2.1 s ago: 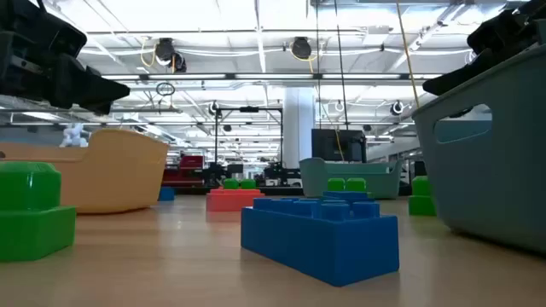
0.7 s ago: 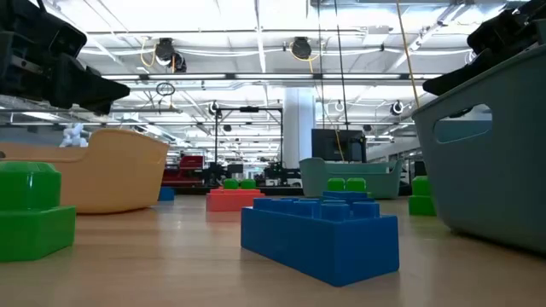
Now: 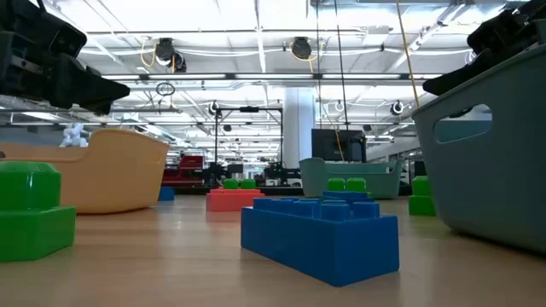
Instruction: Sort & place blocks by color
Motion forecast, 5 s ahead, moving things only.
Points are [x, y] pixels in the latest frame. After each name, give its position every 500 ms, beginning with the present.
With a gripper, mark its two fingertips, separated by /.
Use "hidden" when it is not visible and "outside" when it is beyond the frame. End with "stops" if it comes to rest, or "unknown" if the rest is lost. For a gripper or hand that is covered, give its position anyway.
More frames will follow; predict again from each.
robot's left gripper: [127, 92]/[124, 90] [127, 92]/[124, 90] [127, 92]/[124, 90] [127, 92]/[124, 90] [127, 92]/[124, 90] [127, 92]/[124, 90] [127, 92]/[124, 90] [127, 91]/[124, 90] [129, 81]/[127, 79] [130, 79]/[127, 77] [131, 69]/[129, 67]
robot's right gripper: [428, 100]/[428, 100] [428, 100]/[428, 100] [428, 100]/[428, 100] [428, 100]/[428, 100] [428, 100]/[428, 100] [428, 100]/[428, 100] [425, 84]/[425, 84] [423, 71]/[423, 71] [423, 82]/[423, 82] [423, 84]/[423, 84] [411, 100]/[409, 103]

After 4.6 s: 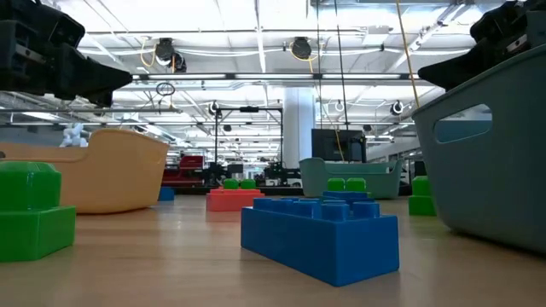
robot's left gripper: [130, 76]/[128, 75] [132, 58]/[130, 57] [153, 76]/[147, 71] [188, 46]/[189, 43] [191, 60]/[191, 58] [187, 57]/[185, 51] [186, 56]/[183, 50] [187, 54]/[184, 48] [188, 52]/[185, 46] [192, 44]/[189, 37] [192, 44]/[189, 37]
robot's right gripper: [421, 87]/[421, 87] [405, 88]/[404, 93] [403, 109]/[407, 109] [470, 159]/[465, 149] [480, 179]/[475, 168] [477, 194]/[479, 184] [469, 196]/[477, 189] [485, 206]/[489, 201] [467, 166]/[469, 163] [376, 123]/[380, 123] [363, 125]/[368, 125]

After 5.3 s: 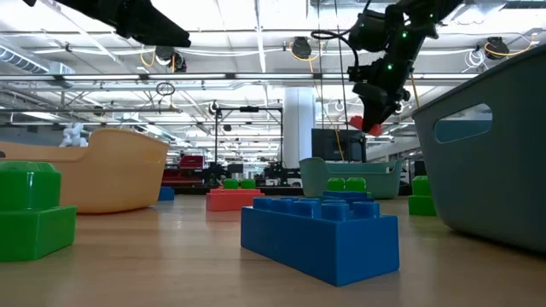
green block: [346, 192] [346, 192] [346, 192] [346, 192] [346, 192] [346, 192] [346, 192] [346, 192] [346, 192] [342, 159] [323, 68]
robot's right gripper: [364, 131]/[370, 130] [358, 138]/[365, 136] [343, 124]/[353, 126] [331, 102]/[341, 109] [331, 112]/[337, 123] [344, 140]/[352, 143] [344, 165]/[352, 162] [347, 189]/[357, 182] [349, 196]/[355, 190] [348, 153]/[351, 153] [341, 49]/[340, 59]

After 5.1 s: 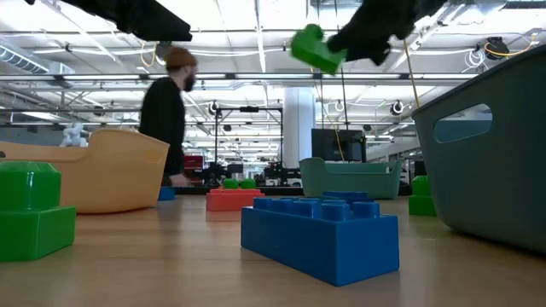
green block: [319, 49] [228, 50] hidden hidden hidden hidden hidden hidden hidden hidden hidden
robot's right gripper: [320, 50]/[320, 60] [227, 52]/[231, 62] [163, 63]/[169, 72] [152, 70]/[158, 78] [153, 71]/[172, 87] [196, 106]/[214, 111] [350, 113]/[362, 119] [462, 131]/[473, 128] [498, 181]/[508, 172] [511, 213]/[517, 202] [499, 191]/[500, 188]

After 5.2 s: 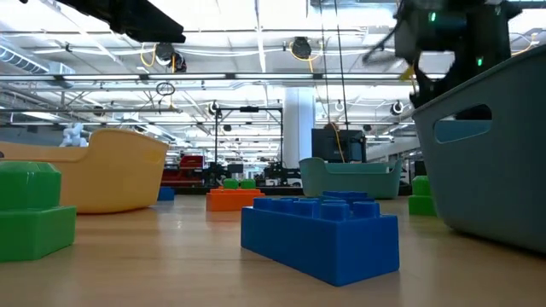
blue block: [346, 206] [346, 206] [346, 206] [346, 206] [346, 206] [346, 206] [346, 206] [346, 206] [346, 206] [346, 206] [371, 189]
robot's left gripper: [186, 39]/[183, 31] [184, 45]/[180, 38] [186, 39]/[184, 30] [187, 35]/[186, 27] [186, 32]/[182, 20] stops
robot's right gripper: [490, 165]/[492, 165] outside/[453, 20] outside outside outside/[376, 57] [332, 100]/[338, 120] [321, 142]/[343, 149] [334, 164]/[355, 169] [329, 177]/[351, 182] [332, 205]/[349, 204] [370, 195]/[369, 191]

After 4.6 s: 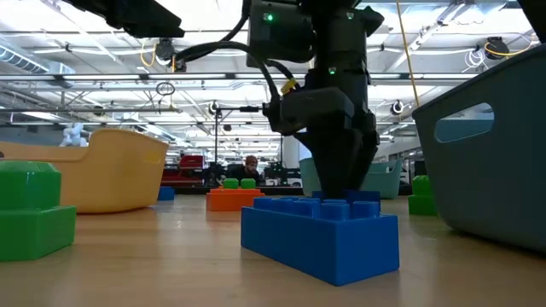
blue block: [346, 206] [377, 185] [439, 41] [503, 44] hidden hidden hidden hidden hidden hidden hidden
green block: [430, 197] [430, 197] [430, 197] [430, 197] [430, 197] [430, 197] [430, 197] [430, 197] [439, 196] [426, 185] [355, 143]
robot's right gripper: [336, 205]/[350, 202] [382, 175]/[380, 173] [450, 37]/[446, 49] [527, 31]/[512, 54] outside/[528, 76] [421, 87]/[419, 107] [435, 137]/[435, 142] [433, 171]/[432, 175] [445, 203]/[443, 201] [437, 202]/[435, 200] [292, 110]/[295, 111]

